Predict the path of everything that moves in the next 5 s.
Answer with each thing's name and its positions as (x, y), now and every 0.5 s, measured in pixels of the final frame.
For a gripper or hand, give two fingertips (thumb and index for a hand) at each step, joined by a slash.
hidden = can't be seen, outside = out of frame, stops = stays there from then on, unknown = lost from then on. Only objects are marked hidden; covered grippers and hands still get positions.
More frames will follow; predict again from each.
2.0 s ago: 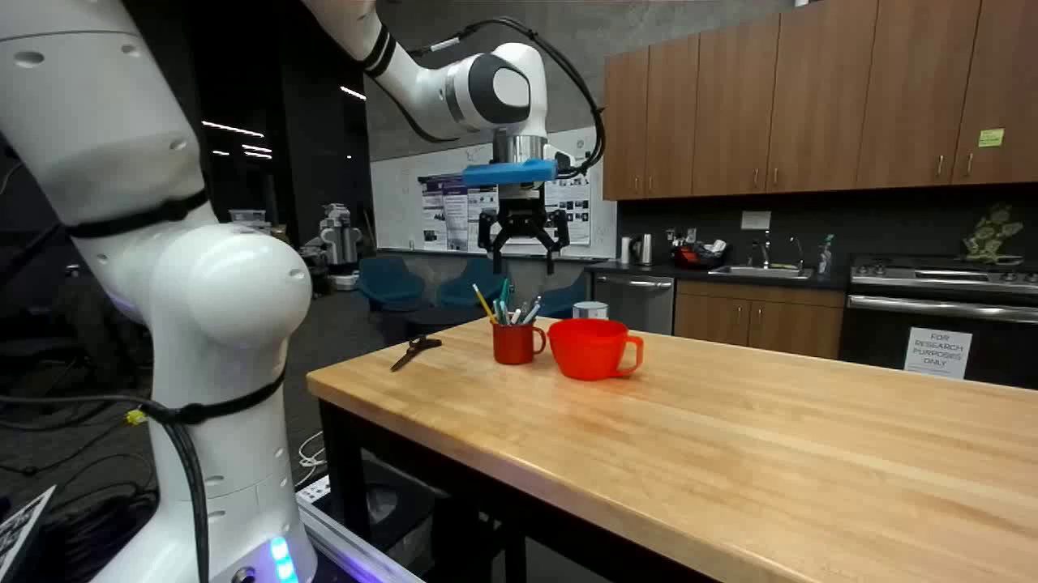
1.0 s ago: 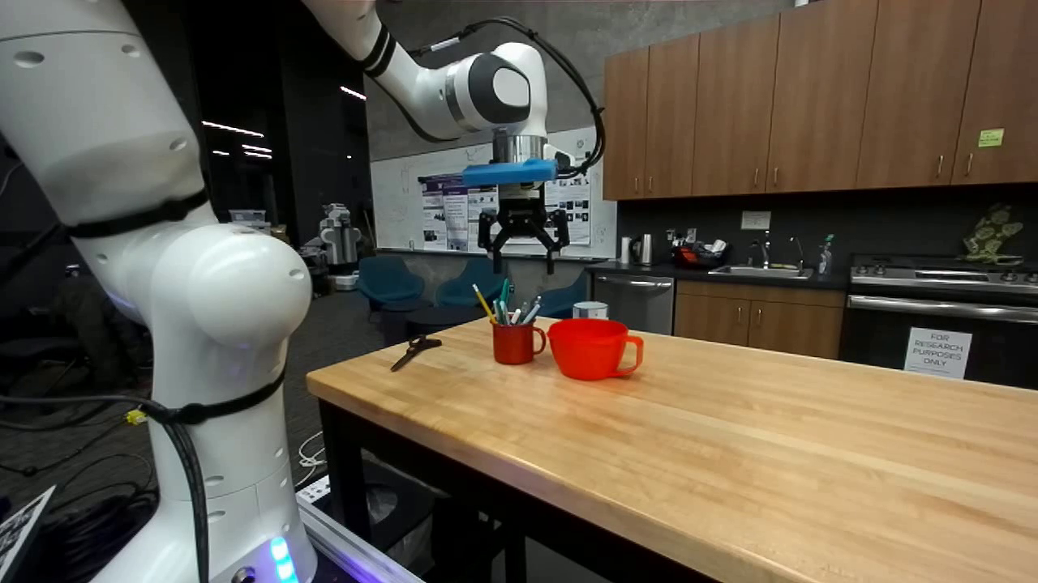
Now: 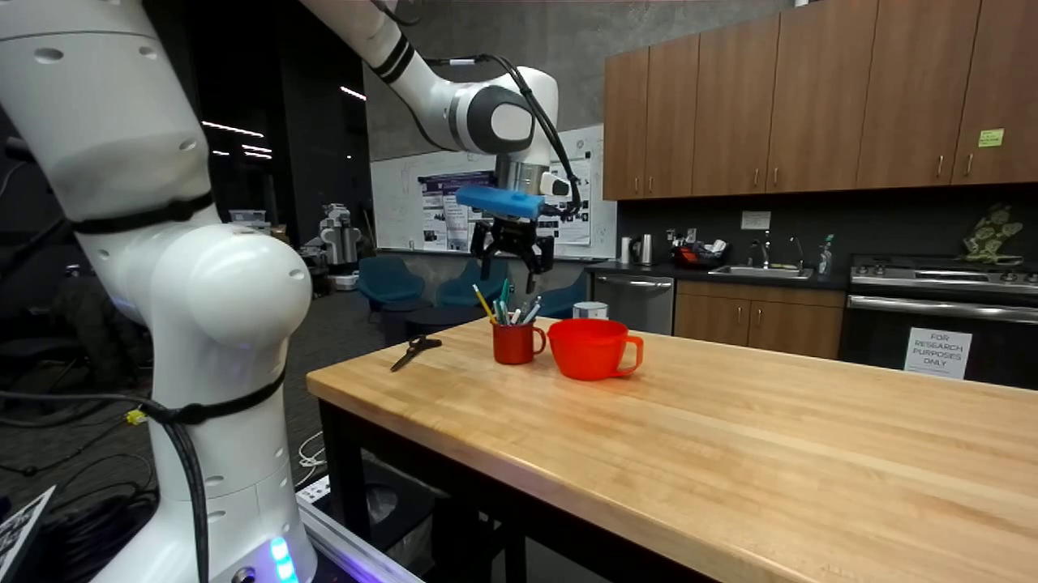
gripper: (527, 293)/(486, 281) (513, 313)/(473, 298) (519, 314)/(480, 299) (512, 316)/(486, 306) (500, 307)/(496, 306) (489, 293)/(488, 292) (498, 276)/(483, 274) (517, 291)/(480, 285) (513, 301)/(468, 292) (510, 308)/(465, 301) (505, 312)/(476, 308)

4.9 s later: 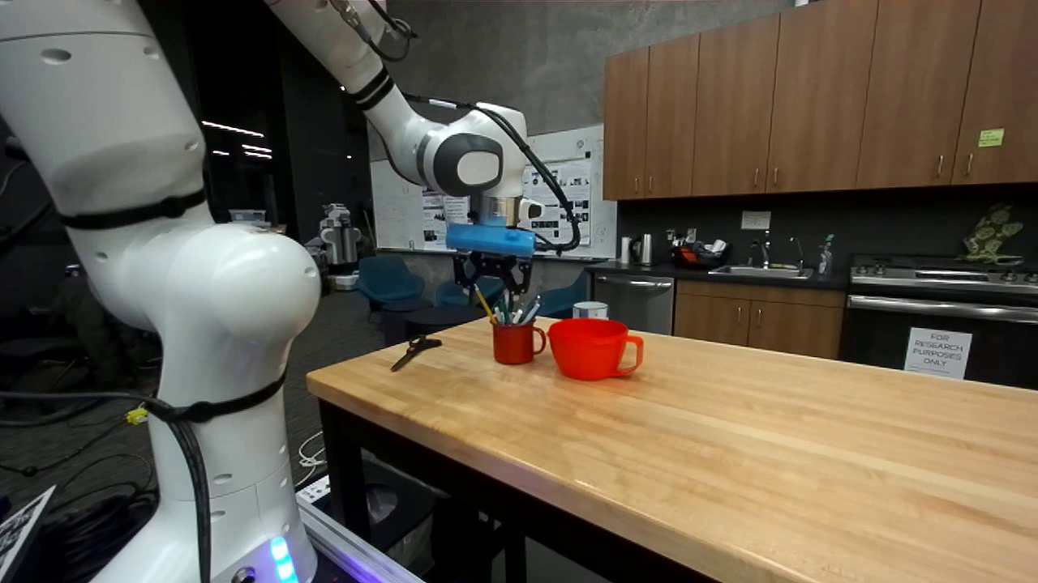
gripper: (508, 311)/(472, 306) (496, 311)/(487, 310) (498, 301)/(494, 301) (502, 285)/(497, 285) (496, 286)/(496, 286) (500, 291)/(487, 291) (507, 294)/(471, 294) (506, 285)/(462, 287) (505, 288)/(463, 290) (502, 295)/(473, 297) (493, 296)/(489, 296)

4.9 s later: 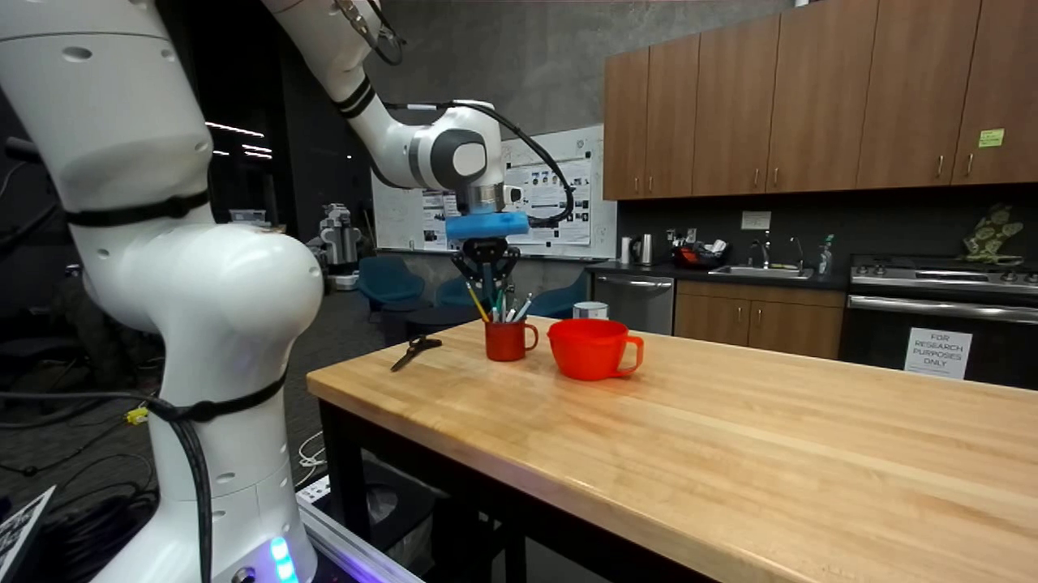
green pen: (500, 319) (496, 313) (500, 290) (504, 266) (525, 259) (561, 268) (583, 279) (583, 291) (583, 307) (581, 331) (581, 345)
human hand on the left: outside outside outside (975, 337)/(980, 347) (865, 330)/(870, 339) (659, 318)/(663, 326) (495, 304)/(498, 311) (395, 288)/(396, 294) (330, 285)/(328, 290) (309, 276)/(307, 280) outside
gripper: (494, 297)/(485, 298) (496, 292)/(492, 292) (498, 271)/(494, 272) (496, 244)/(492, 244) (525, 228)/(520, 229) (566, 234)/(561, 236) (583, 258)/(579, 259) (588, 274)/(583, 274) (581, 294)/(576, 294) (589, 296)/(570, 297) (588, 281)/(545, 284)

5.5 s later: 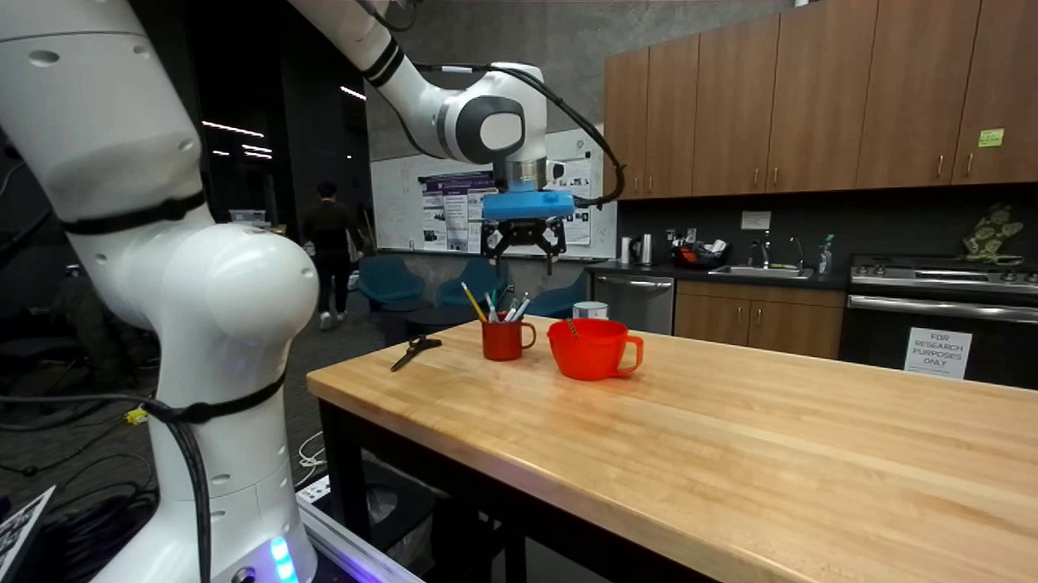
light grey marker: (501, 322) (501, 322) (501, 322) (501, 322) (501, 322) (501, 322) (496, 322) (494, 314) (500, 293) (513, 275) (539, 280)
gripper: (546, 275)/(501, 277) (525, 289)/(480, 285) (518, 295)/(473, 290) (513, 308)/(467, 302) (507, 315)/(461, 309) (501, 316)/(461, 312) (490, 316)/(476, 315) (492, 309)/(487, 308) (502, 287)/(497, 287) (511, 259)/(506, 259) (548, 230)/(542, 231)

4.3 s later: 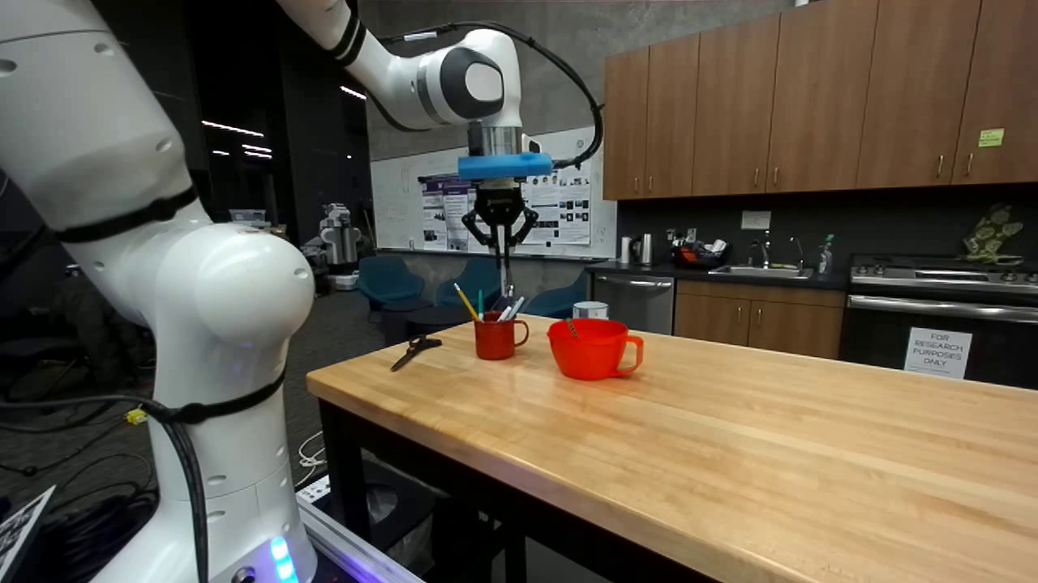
light grey marker: (504, 274) (530, 278) (556, 283) (581, 288) (579, 305) (598, 324) (604, 337) (589, 338) stops
gripper: (506, 269)/(500, 269) (533, 236)/(528, 237) (569, 237)/(563, 238) (576, 269)/(571, 270) (578, 295)/(572, 295) (584, 299)/(565, 302) (583, 274)/(540, 282) (552, 263)/(506, 271) (531, 267)/(487, 275) (522, 276)/(479, 284) (515, 284)/(473, 292)

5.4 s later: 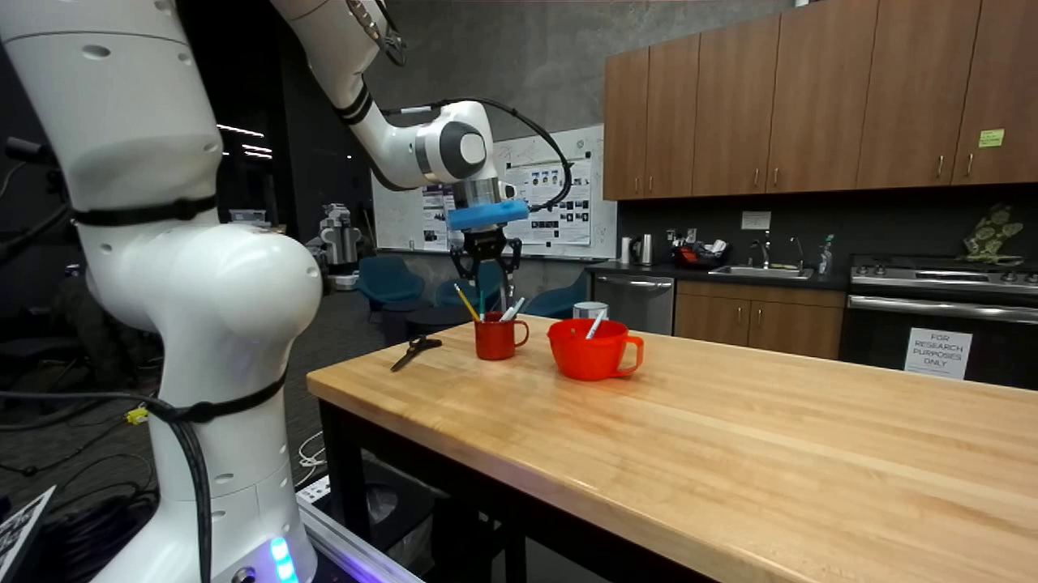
white pen with red cap: (501, 319) (498, 316) (506, 298) (525, 271) (547, 255) (563, 274) (568, 296) (569, 310) (568, 321) stops
gripper: (506, 291)/(479, 296) (497, 293)/(493, 293) (503, 276)/(499, 277) (521, 246)/(517, 247) (543, 223)/(539, 224) (560, 247)/(556, 248) (568, 269)/(564, 269) (562, 285)/(558, 285) (564, 295)/(559, 295) (576, 288)/(549, 294) (561, 266)/(518, 273)

